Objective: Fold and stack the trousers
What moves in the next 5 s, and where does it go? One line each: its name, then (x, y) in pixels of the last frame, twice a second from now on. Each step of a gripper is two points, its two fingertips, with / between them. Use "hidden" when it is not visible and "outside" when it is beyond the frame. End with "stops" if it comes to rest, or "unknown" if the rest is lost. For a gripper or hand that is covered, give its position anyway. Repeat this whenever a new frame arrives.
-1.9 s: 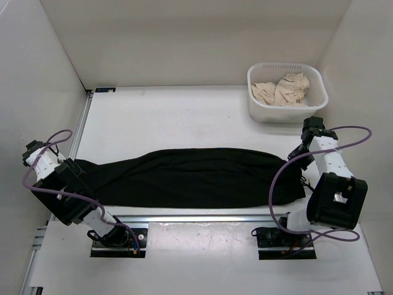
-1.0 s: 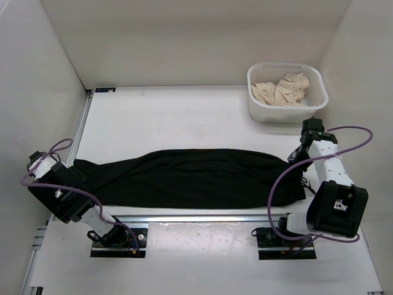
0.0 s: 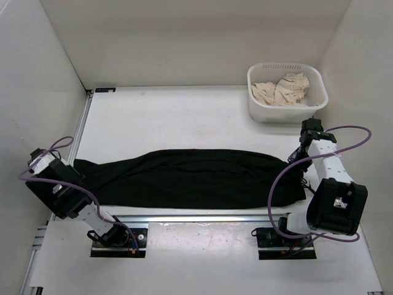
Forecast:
black trousers: (193, 179) (187, 169) (185, 181) (185, 179) (187, 181) (192, 186) (193, 187) (191, 188) (190, 171) (189, 163) (190, 165)
robot's left gripper: (88, 189)/(88, 189) (65, 150)/(65, 150) (74, 202)/(74, 202) (60, 164)/(60, 164) (62, 177)/(62, 177) (67, 206)/(67, 206) (58, 201)/(69, 191) (87, 201)/(98, 197) (91, 183)/(100, 181) stops
robot's right gripper: (294, 170)/(294, 170) (306, 138)/(306, 138) (300, 196)/(300, 196) (311, 163)/(311, 163) (308, 175)/(308, 175) (307, 195)/(307, 195) (298, 168)/(314, 178) (273, 187)/(276, 189) (271, 151)/(280, 155) (298, 156)/(310, 173) (296, 171)/(296, 171)

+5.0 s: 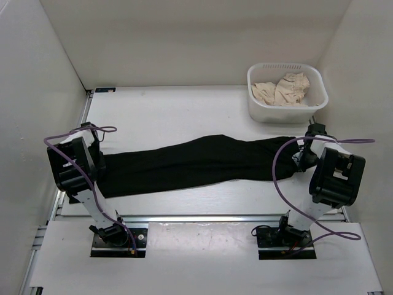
black trousers: (190, 165) (194, 158) (194, 159) (194, 162) (194, 164) (192, 168) (191, 171) (174, 174) (165, 175) stops
robot's left gripper: (91, 181)/(101, 180) (91, 181)/(101, 180) (91, 182)/(101, 181) (91, 182)/(101, 181) (91, 182)/(101, 181) (91, 182)/(100, 180) (101, 179)/(111, 179) (104, 179)/(114, 179) stops
robot's right gripper: (296, 171)/(296, 171) (298, 125)/(298, 125) (286, 144)/(294, 151) (287, 146)/(299, 158) (292, 156)/(307, 170) (295, 162)/(295, 163) (290, 144)/(292, 145) (192, 158)/(195, 158) (170, 169)/(172, 168) (149, 183)/(164, 167) (222, 159)/(242, 160)

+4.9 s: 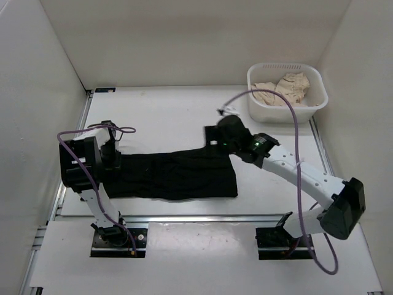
black trousers: (165, 175) (168, 174) (182, 173) (215, 169) (216, 170) (209, 173) (211, 172) (211, 175) (210, 178) stops
robot's left gripper: (105, 179)/(116, 179) (108, 176)/(120, 175) (106, 170)/(119, 169) (119, 170)/(130, 168) (143, 173)/(154, 170) (139, 172)/(150, 170) (150, 160)/(161, 160) (183, 191)/(191, 201) (168, 190)/(176, 202) (165, 181)/(177, 193) (172, 156)/(183, 157)
robot's right gripper: (204, 148)/(226, 145) (225, 172)/(239, 176) (246, 173)/(246, 173) (253, 132)/(253, 132) (180, 171)/(180, 171) (178, 185)/(186, 177) (216, 153)/(226, 150) (241, 173)/(250, 176) (240, 171)/(250, 178) (229, 143)/(242, 152) (231, 150)/(234, 152)

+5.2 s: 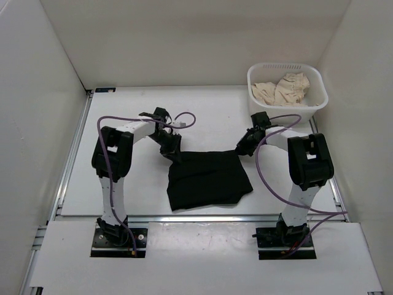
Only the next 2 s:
black trousers: (208, 179) (197, 164) stops
robot's left gripper: (180, 163)/(181, 163) (172, 142)/(177, 141) (138, 133)/(154, 131) (84, 166)/(105, 160) (77, 171)/(98, 163)
robot's right gripper: (233, 153)/(233, 153) (232, 140)/(237, 148) (246, 131)/(262, 142) (270, 154)/(291, 164) (270, 155)/(291, 164)

